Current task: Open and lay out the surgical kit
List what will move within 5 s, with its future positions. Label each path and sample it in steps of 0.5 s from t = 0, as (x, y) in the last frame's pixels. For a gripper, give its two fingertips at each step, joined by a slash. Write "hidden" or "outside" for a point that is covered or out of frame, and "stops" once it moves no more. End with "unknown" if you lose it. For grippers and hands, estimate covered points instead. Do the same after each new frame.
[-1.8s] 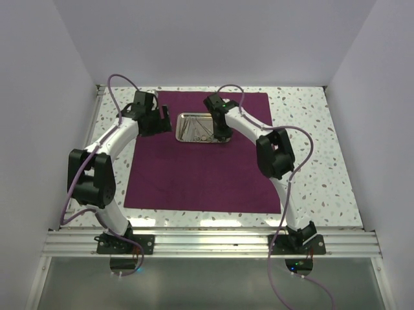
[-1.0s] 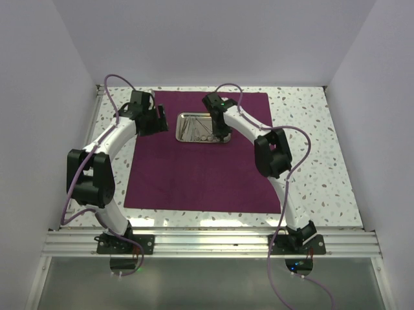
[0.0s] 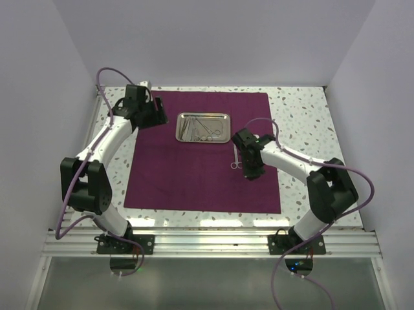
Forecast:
steel surgical scissors: (236, 158) (236, 158) (237, 159) (243, 171) (247, 180) stops
ring-handled steel forceps: (208, 128) (208, 128) (208, 128) (208, 128) (208, 128) (208, 128) (209, 128) (212, 129) (223, 129) (223, 130) (232, 133)
robot's left gripper: (153, 124)/(167, 121) (156, 130)/(172, 126) (148, 139)/(164, 136) (153, 142)/(169, 139) (157, 135)/(172, 132) (154, 136)/(170, 133) (156, 139)/(171, 138) (153, 139)/(168, 138) (154, 139)/(168, 137) (155, 139)/(169, 137) (157, 134)/(171, 132)
robot's right gripper: (251, 178)/(251, 178) (228, 145)/(239, 145) (232, 148)/(235, 148) (243, 166)/(244, 166) (230, 147)/(243, 146) (201, 127)/(213, 126) (197, 121)/(209, 120) (206, 120)/(211, 119) (220, 119)/(220, 119) (221, 119)/(221, 119) (230, 119)/(231, 119)

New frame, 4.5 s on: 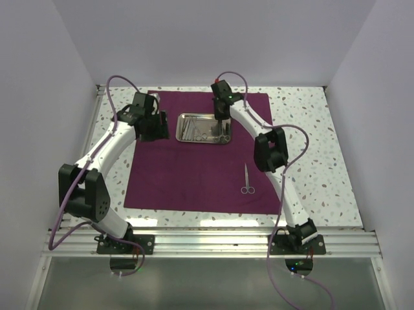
ring-handled steel forceps: (223, 130) (232, 133) (247, 168) (243, 174) stops
thin steel tweezers: (186, 128) (187, 128) (187, 129) (187, 129) (187, 129) (187, 129) (187, 129) (187, 127) (185, 125) (175, 178) (172, 178)
robot's left gripper: (155, 139)/(169, 137) (157, 134)/(171, 132) (161, 127)/(176, 125) (173, 114)/(186, 112) (186, 114)/(192, 113) (192, 118)/(195, 118) (193, 118)/(193, 118) (193, 118)/(193, 118) (186, 105)/(186, 105) (178, 163)/(178, 163) (177, 146)/(187, 146)
robot's right gripper: (220, 119)/(221, 119) (230, 118)/(230, 118) (247, 155)/(247, 155) (240, 158)/(258, 157) (248, 153)/(266, 152) (253, 157)/(270, 155) (253, 157)/(270, 155) (254, 156)/(270, 154) (253, 153)/(268, 151) stops

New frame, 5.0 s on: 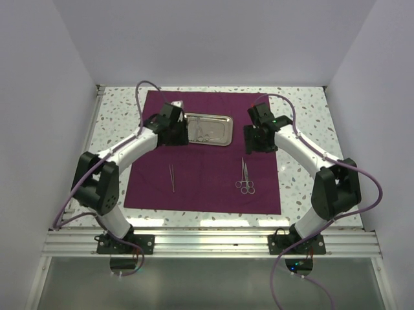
broad steel tweezers: (184, 128) (184, 128) (184, 128) (184, 128) (185, 127) (184, 126) (175, 143) (172, 157) (167, 167) stops
robot's left gripper: (178, 143)/(188, 142) (181, 122)/(184, 122) (181, 127)/(183, 127) (183, 131)/(185, 131) (185, 127)/(185, 127) (185, 122)/(185, 122) (175, 146)/(175, 146) (168, 168)/(173, 168) (182, 126)/(190, 126) (190, 118)/(196, 118) (191, 117)/(191, 117)

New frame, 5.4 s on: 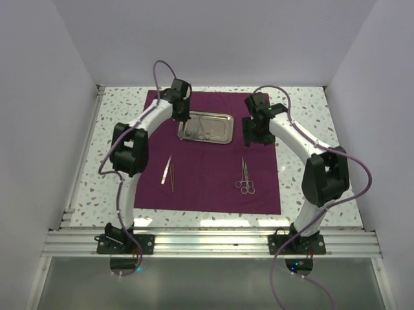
steel surgical scissors: (202, 129) (202, 129) (202, 129) (206, 129) (213, 130) (215, 130) (215, 129) (217, 130) (220, 132) (221, 136) (218, 149)
thin steel tweezers: (184, 129) (170, 149) (162, 170) (160, 178) stops
robot's left gripper: (186, 120)/(186, 120) (168, 157)/(168, 157) (162, 159)/(176, 159) (160, 157)/(173, 157) (160, 157)/(173, 158) (160, 157)/(172, 157) (160, 158)/(171, 158) (160, 156)/(171, 156) (163, 143)/(173, 143) (168, 135)/(177, 135) (169, 131)/(178, 131)
robot's right gripper: (249, 145)/(264, 144) (209, 122)/(224, 120) (197, 121)/(210, 120) (200, 119)/(208, 119) (208, 121)/(213, 120) (211, 119)/(218, 118) (215, 118)/(216, 118) (217, 117)/(217, 117) (225, 113)/(225, 113) (221, 131)/(221, 131) (215, 137)/(215, 137)

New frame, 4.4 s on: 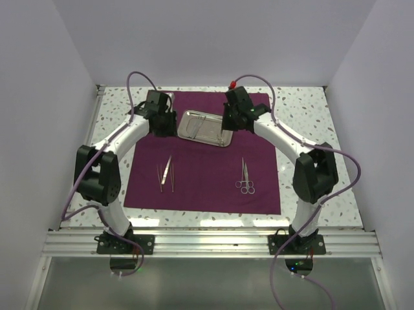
steel surgical scissors: (222, 134) (218, 147) (224, 160) (249, 202) (249, 220) (248, 225) (248, 227) (248, 228) (244, 230) (242, 231) (247, 204)
robot's left gripper: (167, 136)/(177, 135) (169, 132)/(178, 132) (172, 127)/(181, 127) (177, 130)/(185, 130) (176, 132)/(184, 132) (176, 132)/(184, 132) (178, 138)/(186, 138) (174, 142)/(182, 141) (173, 141)/(181, 140) (171, 143)/(179, 143) (170, 144)/(178, 144)
robot's right gripper: (223, 127)/(223, 127) (215, 137)/(215, 137) (227, 152)/(227, 152) (253, 176)/(253, 176) (248, 178)/(258, 177) (254, 203)/(266, 202) (247, 226)/(258, 226) (248, 235)/(259, 235) (238, 236)/(248, 236) (242, 237)/(242, 237) (238, 205)/(239, 205)

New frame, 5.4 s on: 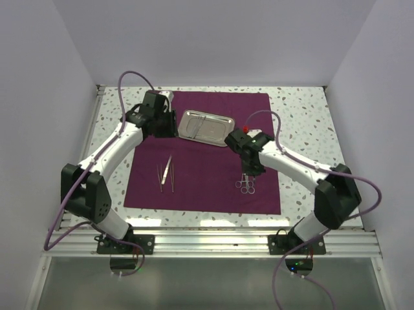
flat steel scalpel handle: (197, 127) (197, 127) (197, 127) (197, 127) (197, 127) (196, 128) (195, 128) (195, 134) (198, 142) (208, 163) (216, 177)
robot's left gripper: (170, 135)/(178, 135) (175, 115)/(183, 115) (189, 117)/(197, 117) (194, 118)/(200, 118) (194, 115)/(199, 115) (196, 115)/(196, 115) (197, 117)/(197, 117) (195, 104)/(195, 104) (195, 129)/(195, 129) (203, 150)/(203, 150) (203, 159)/(203, 159)
robot's right gripper: (254, 174)/(254, 174) (245, 174)/(246, 173) (239, 160)/(259, 158) (245, 165)/(264, 162) (245, 165)/(265, 162) (245, 163)/(263, 161) (243, 163)/(260, 161) (242, 166)/(259, 163) (243, 168)/(260, 165) (244, 171)/(261, 168) (245, 172)/(261, 170)

